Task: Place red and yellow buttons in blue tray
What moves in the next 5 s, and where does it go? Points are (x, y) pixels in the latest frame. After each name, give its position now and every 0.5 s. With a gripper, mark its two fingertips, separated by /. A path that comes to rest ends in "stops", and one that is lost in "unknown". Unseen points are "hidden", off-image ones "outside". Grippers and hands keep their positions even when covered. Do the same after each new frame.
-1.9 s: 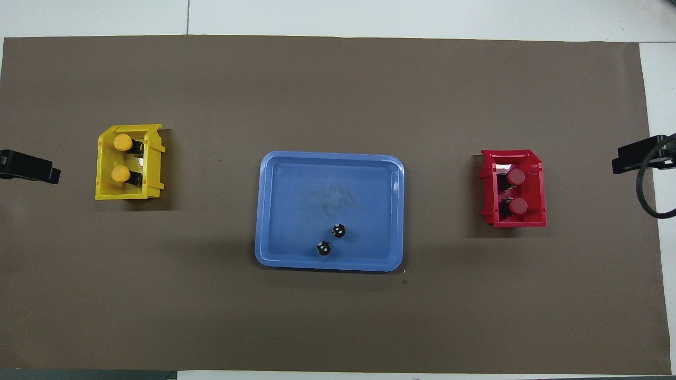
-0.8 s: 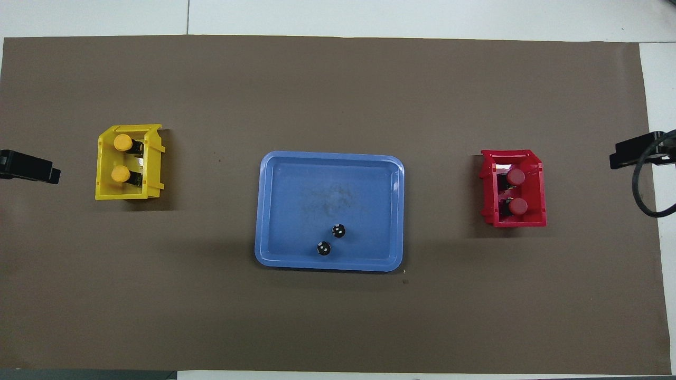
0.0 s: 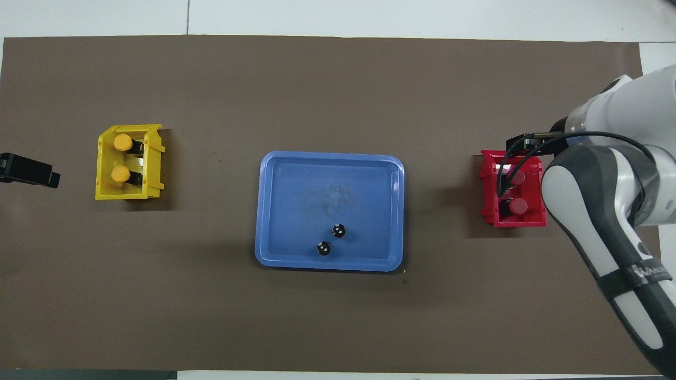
yellow button: (127, 144) (127, 144) (127, 144) (127, 144) (127, 144) (127, 144) (127, 144) (127, 144) (114, 133) (167, 129) (284, 158)
red button: (512, 178) (512, 178) (512, 178) (512, 178) hidden hidden hidden hidden (340, 190) stops
robot's left gripper: (51, 179)/outside (43, 183)/outside (47, 183)/outside (54, 178)/outside (94, 154)/(57, 151) (128, 138)/(101, 136) (127, 138)/(100, 136) (136, 139)/(110, 138) (121, 130)/(106, 130) (170, 108)/(154, 111) (290, 148)/(276, 151)
robot's right gripper: (555, 152)/(512, 152) (533, 170)/(502, 169) (525, 174)/(499, 173) (520, 176)/(503, 176) (523, 149)/(504, 150) (392, 163)/(373, 161) (348, 187)/(331, 185) (356, 183)/(328, 179) (442, 143)/(409, 140) (542, 178)/(509, 179) (534, 193)/(507, 194)

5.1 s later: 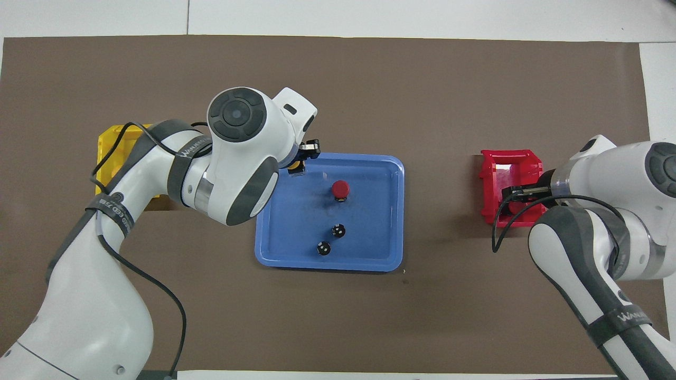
yellow button: (296, 166) (306, 183) stops
yellow button: hidden (126, 175) (126, 175) (126, 175) (126, 175) (126, 175) (126, 175) (140, 166) (184, 150) (261, 175) (275, 184)
red button: (514, 207) (514, 207) (514, 207) hidden (440, 163) hidden hidden hidden (377, 189) stops
robot's left gripper: (298, 155)/(284, 158) (311, 176)/(297, 178) (310, 168)/(275, 172) (174, 144)/(132, 146) (123, 151)/(93, 153) (127, 170)/(98, 171) (132, 170)/(105, 171) (111, 161)/(92, 162) (203, 142)/(183, 146) (267, 169)/(250, 172) (279, 179)/(262, 181)
robot's right gripper: (532, 194)/(506, 195) (529, 200)/(504, 202) (522, 205)/(506, 206) (534, 185)/(516, 187) (446, 160)/(426, 159) (392, 176)/(374, 175) (387, 186)/(370, 185) (396, 185)/(363, 185) (455, 155)/(411, 147) (593, 153)/(540, 145) (651, 173)/(595, 167)

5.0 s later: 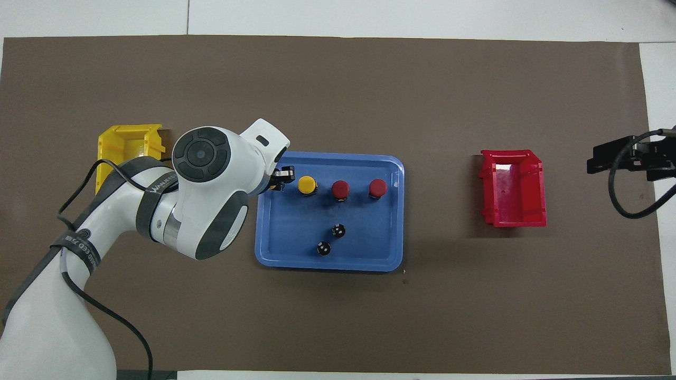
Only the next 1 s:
robot's left gripper: (278, 178)/(261, 180) (285, 182)/(258, 185) (255, 169)/(213, 171)
robot's right gripper: (649, 173)/(593, 166) outside/(623, 173) outside/(618, 175)

